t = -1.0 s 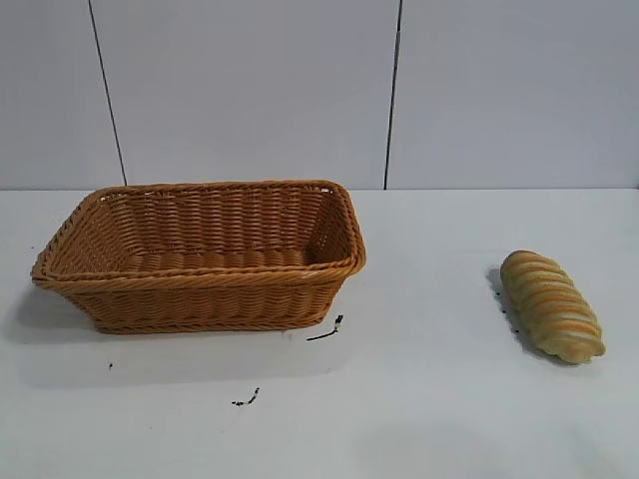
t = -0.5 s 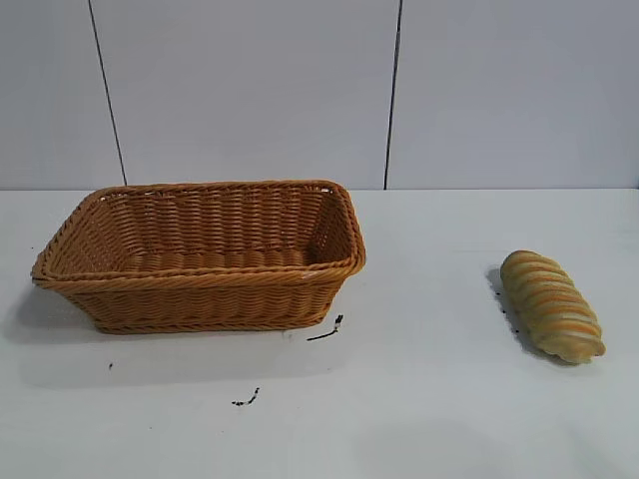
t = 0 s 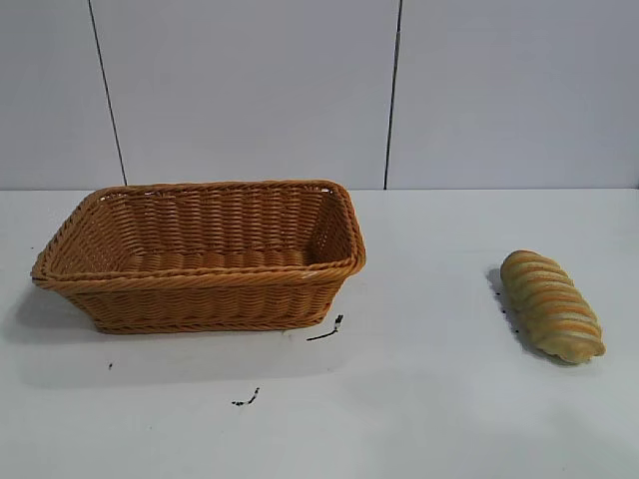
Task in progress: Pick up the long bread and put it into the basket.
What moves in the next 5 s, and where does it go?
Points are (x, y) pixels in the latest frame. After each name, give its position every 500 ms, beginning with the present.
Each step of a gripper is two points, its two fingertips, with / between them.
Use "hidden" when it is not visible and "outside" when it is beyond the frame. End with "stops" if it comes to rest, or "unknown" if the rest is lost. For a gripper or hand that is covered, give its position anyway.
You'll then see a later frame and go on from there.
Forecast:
long striped bread: (551, 305) (551, 305) (551, 305) (552, 307) (554, 310) (557, 290) (540, 178) (452, 75) (275, 108) (231, 198) (215, 233)
black robot gripper: outside outside (572, 211)/(628, 207) (520, 247)/(605, 241) (523, 282)/(586, 270) (526, 289)/(571, 271) (507, 181)/(550, 162) (420, 82)/(456, 61) (249, 121)/(277, 98) (201, 223)/(229, 197) (188, 251)/(217, 228)

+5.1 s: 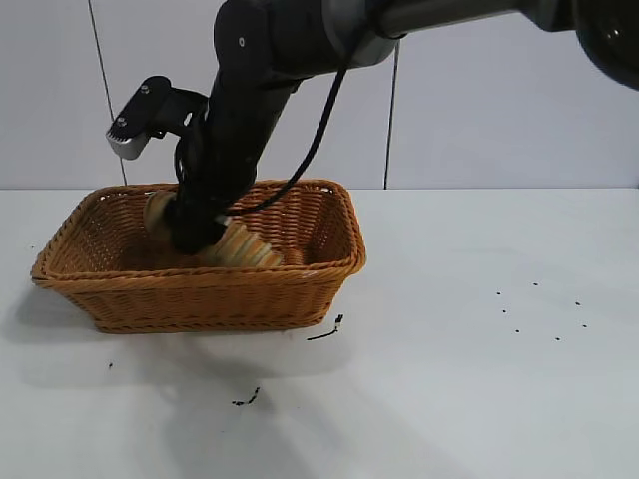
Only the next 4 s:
long striped bread: (213, 236) (206, 216) (205, 230) stops
black robot gripper: (186, 252)/(216, 230) (181, 185)/(207, 163) (257, 155)/(304, 134) (410, 147)/(492, 137) (510, 137)/(598, 135) (560, 104)/(619, 102) (632, 96)/(637, 94) outside outside

